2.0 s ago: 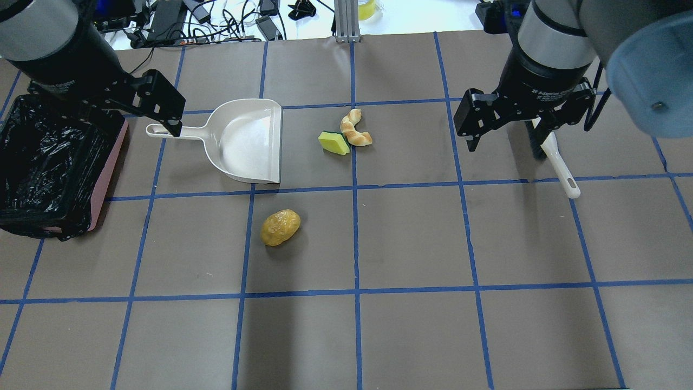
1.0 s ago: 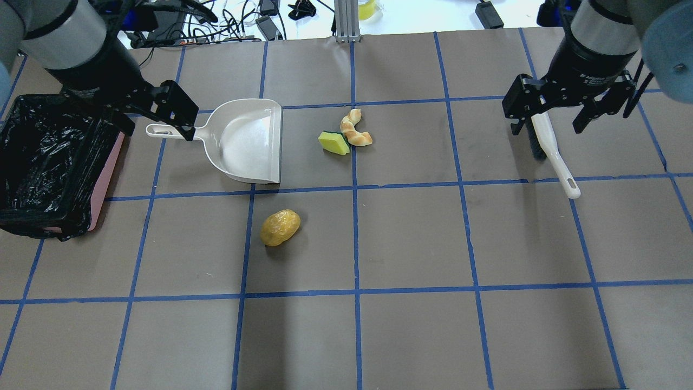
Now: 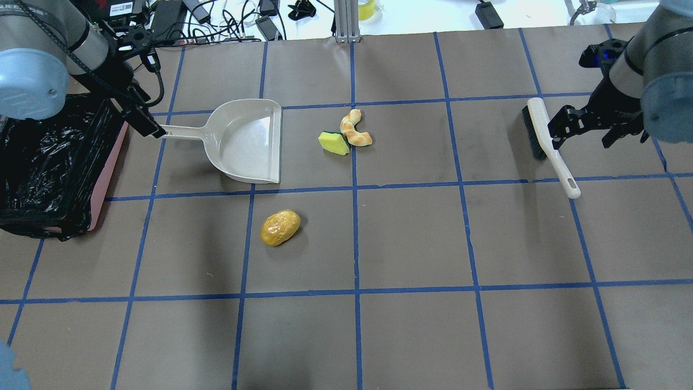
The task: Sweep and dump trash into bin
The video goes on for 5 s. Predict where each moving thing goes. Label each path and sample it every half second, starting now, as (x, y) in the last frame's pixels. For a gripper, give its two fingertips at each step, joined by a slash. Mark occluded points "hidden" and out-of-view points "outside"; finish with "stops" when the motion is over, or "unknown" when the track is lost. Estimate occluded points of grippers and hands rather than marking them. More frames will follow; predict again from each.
white hand brush with black bristles: (548, 144) (548, 144) (548, 144) (548, 144) (548, 144) (540, 141) (531, 136) (521, 132) (467, 130) (410, 130) (379, 133)
robot's left gripper: (149, 102)/(161, 135) (171, 106)/(162, 140) (180, 114)/(172, 145) (187, 125)/(181, 155) (205, 133)/(201, 161) (208, 136)/(204, 165) (208, 142)/(206, 159) (208, 149)/(207, 152) (212, 150)/(212, 153) stops
robot's right gripper: (552, 151)/(597, 151) (543, 171)/(586, 170) (540, 176)/(581, 174) (545, 179)/(582, 176) (545, 182)/(578, 178) (551, 183)/(569, 182) (556, 185)/(567, 184) (539, 175)/(551, 174) (474, 168)/(486, 165) (414, 171)/(425, 168) (383, 170)/(394, 168)

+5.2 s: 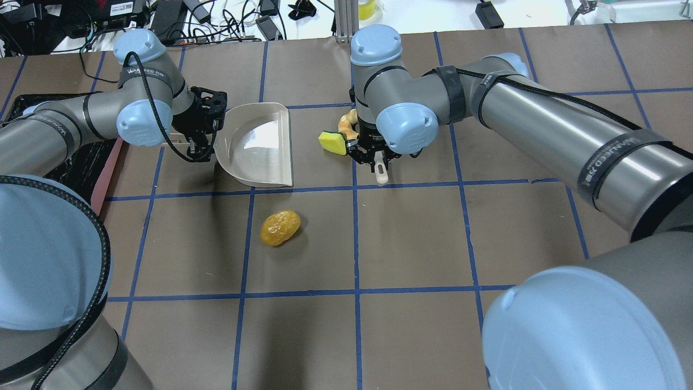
white dustpan: (240, 143) (240, 143) (240, 143) (239, 144) (224, 153) (196, 171) (193, 198) (198, 213) (201, 218) stops
white hand brush with black bristles: (369, 133) (324, 141) (287, 148) (266, 146) (295, 139) (331, 149) (339, 194) (323, 217) (305, 229) (273, 226) (241, 222)
yellow-green sponge: (334, 143) hidden hidden hidden (226, 166) (195, 183) (193, 212) (200, 228) (204, 233) (203, 233) (195, 235)
croissant: (350, 127) hidden hidden hidden (246, 144) (218, 162) (215, 189) (221, 202) (225, 207) hidden hidden
robot's left gripper: (216, 153)/(216, 156) (216, 153)/(216, 156) (216, 153)/(215, 156) (216, 152)/(215, 155) (204, 152)/(203, 155) (168, 167)/(166, 171) (166, 199)/(165, 203) (173, 219)/(172, 222) stops
robot's right gripper: (373, 170)/(384, 168) (329, 178)/(340, 177) (279, 186)/(290, 187) (257, 186)/(268, 188) (296, 173)/(307, 174) (330, 192)/(342, 193) (331, 236)/(343, 238) (307, 263)/(320, 265) (289, 275)/(301, 277) (259, 269)/(271, 272) (220, 262)/(232, 266)

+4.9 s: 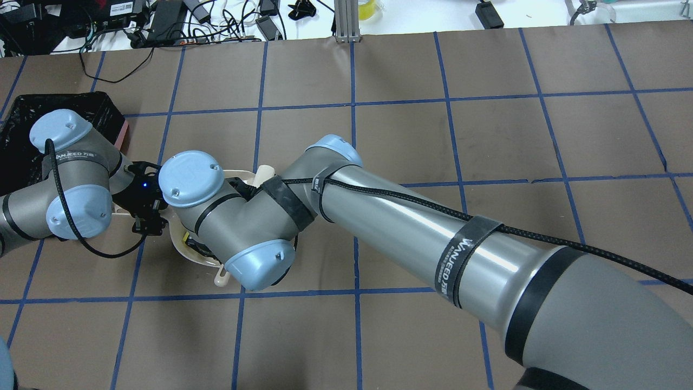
white dustpan: (201, 218) (198, 216) (185, 210) (128, 189) (72, 167) (15, 146) (3, 149) hidden hidden hidden hidden
white hand brush with black bristles: (244, 222) (239, 216) (274, 192) (357, 163) (439, 135) (522, 106) (538, 111) (547, 118) (549, 123) (550, 128) (549, 134)
yellow-green sponge: (195, 235) hidden (183, 226) (123, 208) (64, 191) (5, 174) hidden hidden (42, 196) (43, 201) (44, 201)
croissant: hidden hidden (201, 189) (140, 164) (79, 140) (19, 116) (4, 119) hidden (48, 174) (41, 180) (41, 180)
yellow-brown potato: hidden hidden (211, 210) (149, 189) (87, 167) (25, 146) (9, 152) hidden (60, 193) stops
robot's left gripper: (175, 222)/(174, 226) (174, 219)/(173, 223) (167, 214)/(166, 218) (147, 198)/(147, 202) (70, 160)/(70, 164) outside outside outside outside outside outside
robot's right gripper: (227, 263)/(239, 266) (219, 260)/(231, 263) (264, 229)/(276, 232) (386, 162)/(400, 163) (494, 138)/(507, 138) (528, 145)/(540, 145) (548, 152)/(560, 150) (556, 158)/(568, 157) (556, 162)/(568, 161) (557, 165)/(569, 164) (558, 170)/(569, 169)

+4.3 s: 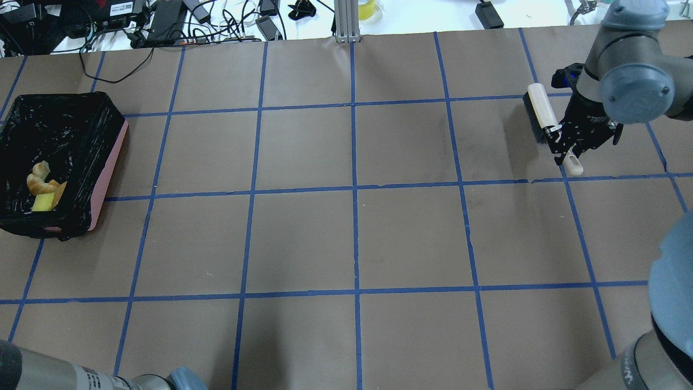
white dustpan: hidden hidden hidden (199, 102) (215, 115) (230, 127) (239, 135) stops
white hand brush with black bristles: (550, 126) (549, 132) (549, 139) stops
robot's left gripper: outside outside (90, 89)/(90, 93) (179, 110)/(179, 113) (208, 129)/(208, 132) (215, 138)/(214, 141) (214, 128)/(212, 143) (205, 107)/(204, 138) (195, 96)/(209, 126) (157, 96)/(195, 115) (134, 102)/(186, 112)
robot's right gripper: (557, 163)/(569, 162) (558, 170)/(569, 168) (552, 170)/(575, 168) (550, 169)/(575, 167) (556, 152)/(585, 150) (570, 113)/(623, 111) (523, 103)/(580, 99) (500, 102)/(557, 95) (480, 109)/(537, 101) (477, 118)/(534, 111) (479, 121)/(536, 113)

